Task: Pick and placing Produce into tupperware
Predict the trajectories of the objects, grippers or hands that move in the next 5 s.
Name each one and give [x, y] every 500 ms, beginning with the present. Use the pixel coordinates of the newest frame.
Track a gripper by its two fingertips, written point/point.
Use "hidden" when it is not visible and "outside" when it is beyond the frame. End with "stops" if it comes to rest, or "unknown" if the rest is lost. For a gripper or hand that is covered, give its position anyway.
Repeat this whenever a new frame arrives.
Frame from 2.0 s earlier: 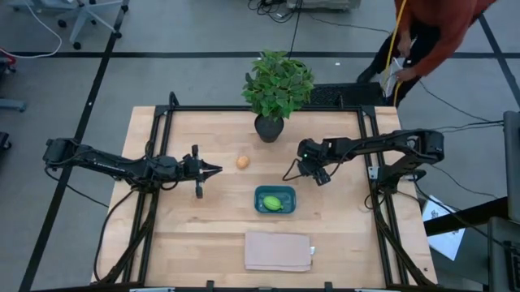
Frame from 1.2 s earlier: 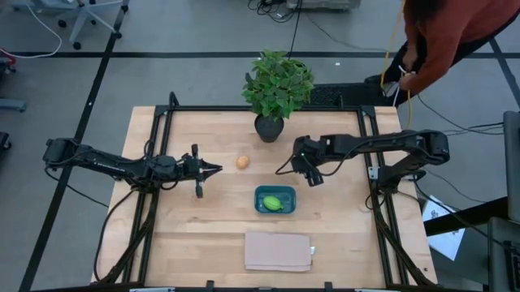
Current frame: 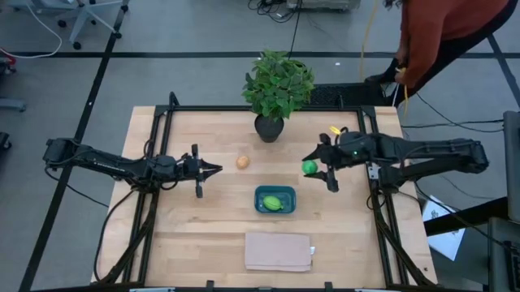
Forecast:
round green lime: [310, 167] [298, 171] [286, 178] [284, 185] [283, 187] [282, 188] [283, 190] [284, 192] hidden hidden hidden
robot's right gripper: [305, 173]/[304, 159] [293, 177]/[291, 164] [282, 185]/[279, 171] [280, 192]/[278, 179] [279, 196]/[276, 183] [278, 195]/[279, 183] [280, 194]/[284, 182] [281, 197]/[284, 185] [281, 199]/[284, 187] [282, 198]/[286, 186] [280, 204]/[283, 193]

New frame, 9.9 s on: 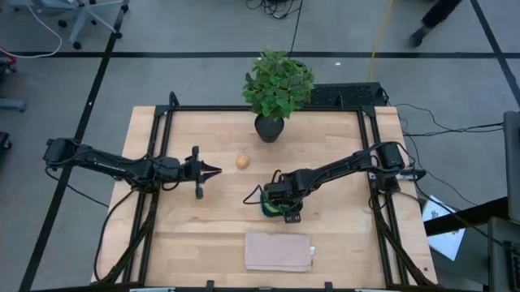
robot's right gripper: [284, 210]/[283, 195] [283, 208]/[283, 193] [284, 207]/[283, 191] [281, 201]/[281, 188] [279, 186]/[279, 182] [283, 178]/[283, 178] [289, 180]/[289, 180] [290, 183]/[290, 183] [290, 187]/[290, 187] stops

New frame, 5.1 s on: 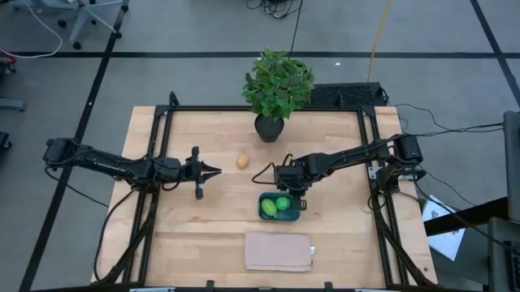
robot's right gripper: [291, 191]/[291, 191] [290, 184]/[290, 184] [282, 178]/[282, 178] [290, 162]/[290, 162] [315, 147]/[315, 147] [316, 162]/[316, 162] [316, 154]/[316, 154] [321, 163]/[321, 163] [325, 166]/[325, 166] [325, 169]/[325, 169] [324, 171]/[324, 171]

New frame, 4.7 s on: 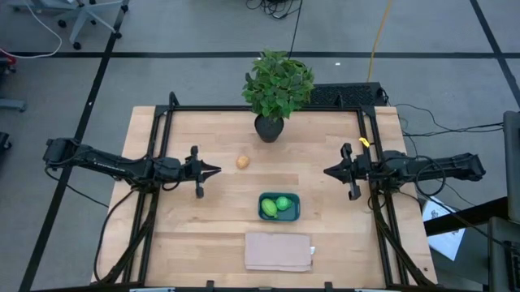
robot's left gripper: [221, 169]/[222, 171] [221, 162]/[221, 164] [219, 146]/[221, 151] [232, 138]/[237, 152] [237, 138]/[242, 152] [232, 137]/[237, 151] [236, 136]/[239, 152] [241, 139]/[241, 156] [242, 142]/[242, 159] [242, 146]/[243, 162] [242, 147]/[246, 162]

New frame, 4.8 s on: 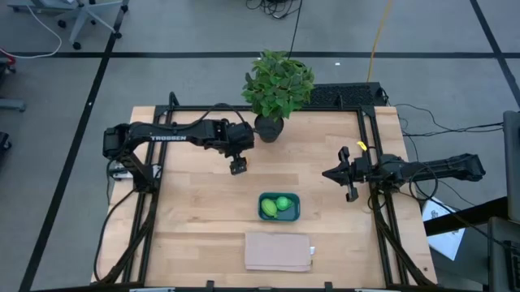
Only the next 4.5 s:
robot's left gripper: [242, 145]/[245, 161] [242, 146]/[247, 161] [244, 145]/[247, 162] [242, 144]/[247, 162] [243, 149]/[247, 167] [244, 150]/[246, 169] [244, 151]/[246, 170] [244, 154]/[245, 170] [244, 157]/[245, 167] [243, 153]/[244, 163]

